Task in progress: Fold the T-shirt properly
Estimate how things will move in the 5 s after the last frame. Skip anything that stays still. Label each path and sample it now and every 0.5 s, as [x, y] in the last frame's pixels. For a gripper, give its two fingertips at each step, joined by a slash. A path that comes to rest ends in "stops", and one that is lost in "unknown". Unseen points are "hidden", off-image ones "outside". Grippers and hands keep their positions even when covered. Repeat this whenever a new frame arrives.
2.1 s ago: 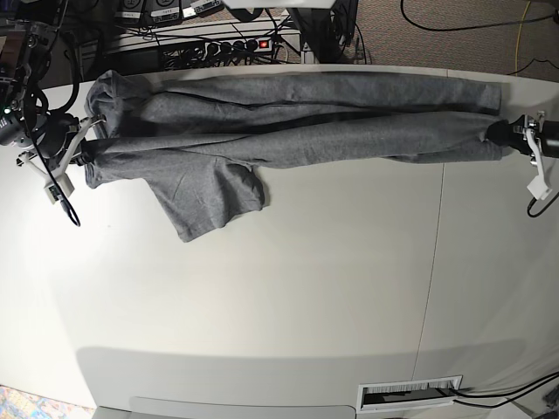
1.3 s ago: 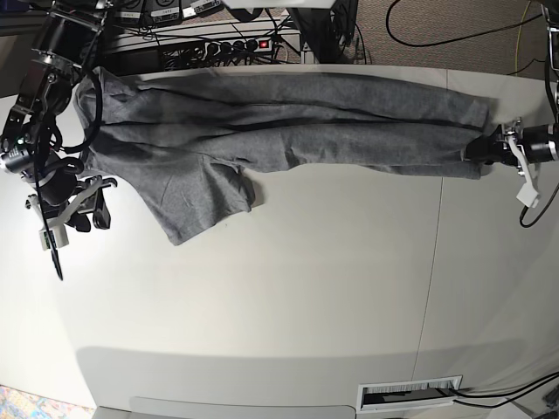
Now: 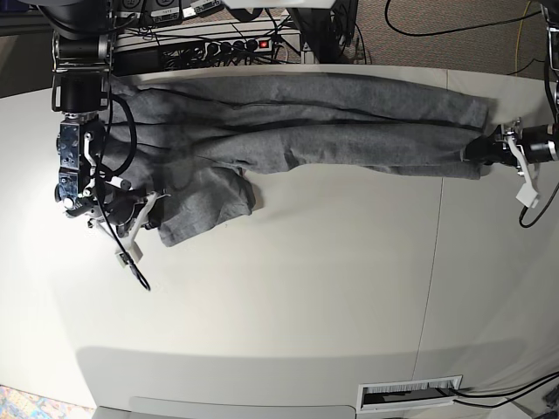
gray T-shirt: [258, 134] [260, 131] [269, 125] [271, 123] [273, 121] [273, 121] [274, 134] [276, 149] [276, 151] [276, 152] [274, 157]
robot's left gripper: [474, 156]/[467, 154] [474, 156]/[467, 155] [473, 157]/[466, 155] [473, 157]/[466, 155] [473, 157]/[466, 155] [473, 157]/[466, 156] [473, 157]/[466, 156] [508, 153]/[499, 150] [494, 145]/[484, 142] [474, 148]/[464, 145] [459, 153]/[456, 152]
robot's right gripper: [157, 210]/[156, 210] [176, 195]/[175, 196] [148, 129]/[147, 130] [122, 107]/[121, 107] [107, 100]/[101, 104] [138, 127]/[135, 128] [166, 119]/[165, 120] [163, 149]/[162, 150] stops

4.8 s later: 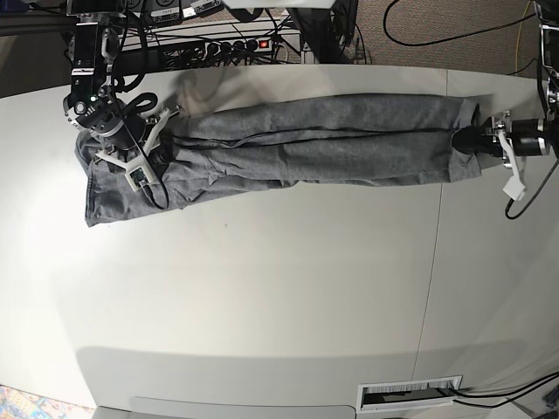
gray T-shirt: [275, 152] [272, 164] [255, 164] [241, 163] stops
robot's left gripper: [458, 147]/[455, 146] [457, 178]/[454, 176] [380, 168]/[378, 164] [317, 181]/[315, 177] [326, 181]/[316, 167] [318, 164]/[317, 163] [352, 164]/[351, 163] [354, 163]/[353, 162] [351, 157]/[350, 156] stops
robot's right gripper: [162, 148]/[162, 149] [176, 147]/[175, 147] [194, 149]/[194, 149] [194, 149]/[194, 149] [194, 150]/[194, 150] [193, 153]/[193, 153] [123, 165]/[123, 165] [93, 167]/[74, 173] [95, 186]/[76, 190] [102, 191]/[79, 193] [116, 180]/[95, 178]

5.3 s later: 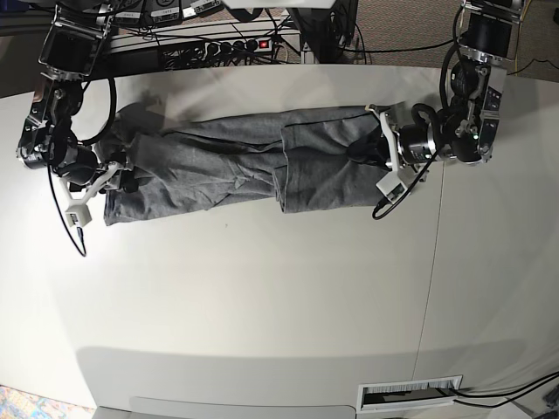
gray T-shirt: [241, 163] [241, 163] [242, 165] [245, 171] [263, 169] [291, 167] [315, 165] [326, 169] [336, 167] [345, 161] [346, 161]
robot's left gripper: [351, 157]/[350, 156] [350, 155]/[349, 154] [350, 155]/[349, 154] [349, 155]/[348, 154] [341, 147]/[340, 146] [323, 147]/[323, 146] [349, 169]/[348, 168] [396, 180]/[395, 179] [414, 167]/[413, 167] stops
robot's right gripper: [135, 176]/[114, 178] [142, 167]/[123, 170] [146, 157]/[143, 157] [137, 184]/[134, 185] [186, 192]/[183, 194] [273, 193]/[270, 195] [308, 187]/[306, 190] [315, 193]/[312, 196] [350, 178]/[348, 181] [367, 158]/[365, 161] [378, 150]/[373, 159]

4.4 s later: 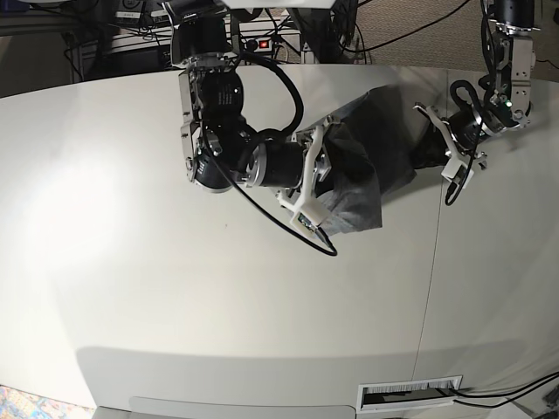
gray T-shirt: [345, 161] [346, 161] [346, 160] [349, 158] [354, 157] [354, 157] [354, 157] [354, 157] [360, 160] [383, 174] [395, 186]
robot's left gripper: [412, 168]/[410, 167] [412, 168]/[411, 167] [412, 168]/[411, 167] [412, 168]/[411, 167] [429, 183]/[428, 182] [434, 202]/[433, 201] [368, 137]/[367, 136] [375, 119]/[374, 118] [385, 117]/[384, 116] [451, 197]/[450, 196] [425, 253]/[424, 252]
robot's right gripper: [364, 161]/[362, 164] [373, 151]/[368, 159] [385, 154]/[380, 163] [388, 146]/[378, 166] [353, 195]/[351, 199] [311, 249]/[311, 249] [310, 268]/[309, 268] [308, 262]/[308, 262] [301, 218]/[301, 218] [314, 175]/[313, 175] [334, 160]/[334, 161]

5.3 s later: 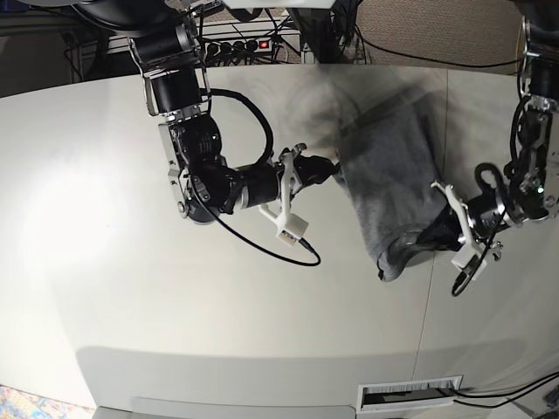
gray T-shirt: [398, 189] [401, 192] [406, 205] [417, 227] [419, 231] [419, 235] [423, 245] [427, 256] [429, 261] stops
robot's left gripper: [422, 249]/[421, 248] [383, 158]/[382, 157] [412, 172]/[411, 171] [447, 209]/[446, 208] [411, 210]/[410, 209] [404, 212]/[402, 211] [400, 221]/[399, 220] [412, 256]/[410, 255] [394, 259]/[393, 258] [407, 249]/[406, 248] [458, 163]/[457, 163]
robot's right gripper: [324, 161]/[323, 161] [326, 159]/[326, 159] [315, 159]/[315, 159] [290, 174]/[290, 175] [244, 214]/[243, 214] [212, 208]/[212, 208] [168, 193]/[167, 193] [142, 150]/[141, 151] [137, 141]/[136, 141] [149, 127]/[149, 128] [142, 111]/[142, 111]

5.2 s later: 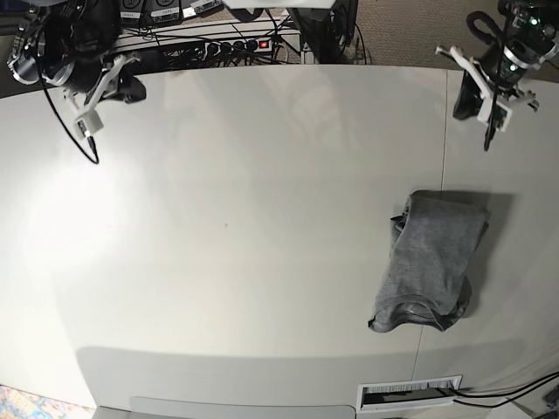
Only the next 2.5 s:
robot's left gripper: [458, 120]/[457, 119] [438, 27]/[437, 26] outside outside outside outside
robot's right gripper: [142, 88]/[142, 88] [132, 13]/[132, 13] outside outside outside [224, 5]/[223, 5]

